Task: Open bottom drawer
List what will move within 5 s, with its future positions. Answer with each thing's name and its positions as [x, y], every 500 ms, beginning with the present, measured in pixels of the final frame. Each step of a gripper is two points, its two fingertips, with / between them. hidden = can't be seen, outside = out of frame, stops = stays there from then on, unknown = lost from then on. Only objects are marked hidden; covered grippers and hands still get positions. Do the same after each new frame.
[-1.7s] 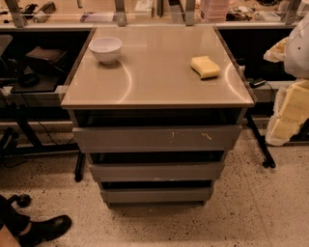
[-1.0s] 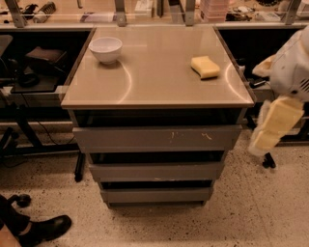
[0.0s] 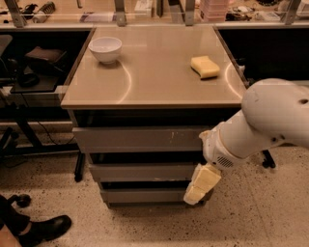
robot gripper with yellow padded fingers: [200, 136]/[188, 202] [192, 144]/[178, 205] [183, 152]/[167, 208] [179, 155]/[161, 209] [185, 150]/[165, 205] [191, 145]/[169, 200] [196, 141]/[173, 198] [199, 144]/[177, 200] [202, 156]/[185, 213] [201, 166]/[189, 223] [198, 169]/[187, 224]

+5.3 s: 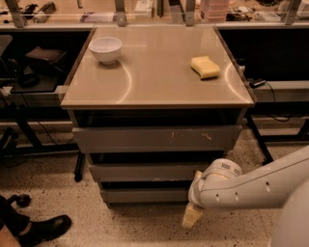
robot gripper with yellow padded fingers: [197, 172]/[185, 227] [196, 178]/[183, 229] [194, 182]/[183, 233] [191, 187]/[181, 236] [188, 193]/[178, 238] [184, 194]/[175, 239] [183, 187]/[173, 230] [186, 175]/[169, 214] [185, 175]/[168, 214] [181, 181]/[165, 219] [177, 187]/[162, 224]

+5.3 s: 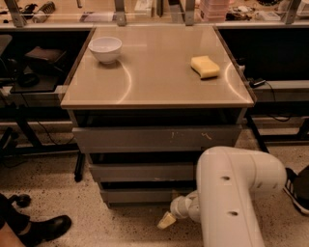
robot gripper with yellow padded fingers: [174, 191]/[159, 227] [175, 193]/[161, 227] [180, 189]/[165, 223] [183, 184]/[167, 218] [179, 184]/[164, 215] [174, 184]/[160, 211] [171, 186]/[160, 206] [168, 189]/[162, 201] [167, 191]/[163, 200] [166, 192]/[163, 201] [167, 196]/[164, 205]

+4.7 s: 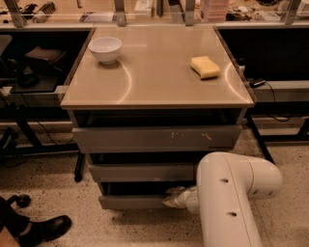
gray drawer: [157, 196] [157, 198] [157, 200] [157, 200] [157, 201] [157, 202] [157, 204] [157, 205] stops
robot gripper with yellow padded fingers: [166, 192]/[163, 201] [168, 198]/[165, 207] [168, 201]/[165, 210] [168, 202]/[166, 211] [168, 203]/[166, 211] [169, 205]/[165, 214] [169, 208]/[166, 218] [170, 210]/[166, 219] [170, 211]/[167, 221] [170, 212]/[167, 222] [171, 214]/[167, 223]

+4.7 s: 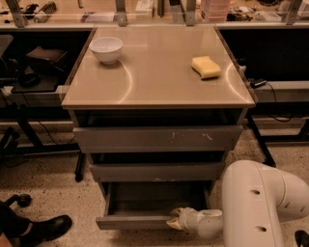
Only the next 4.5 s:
gray drawer: [157, 206] [158, 207] [158, 208] [158, 209] [158, 210] [158, 212] stops
robot gripper with yellow padded fingers: [170, 213]/[167, 222] [171, 214]/[167, 224] [171, 216]/[168, 225] [172, 218]/[168, 227] [173, 221]/[169, 231] [173, 224]/[170, 234] [174, 227]/[171, 237] [175, 228]/[171, 239] [175, 228]/[171, 238] [178, 223]/[171, 238]

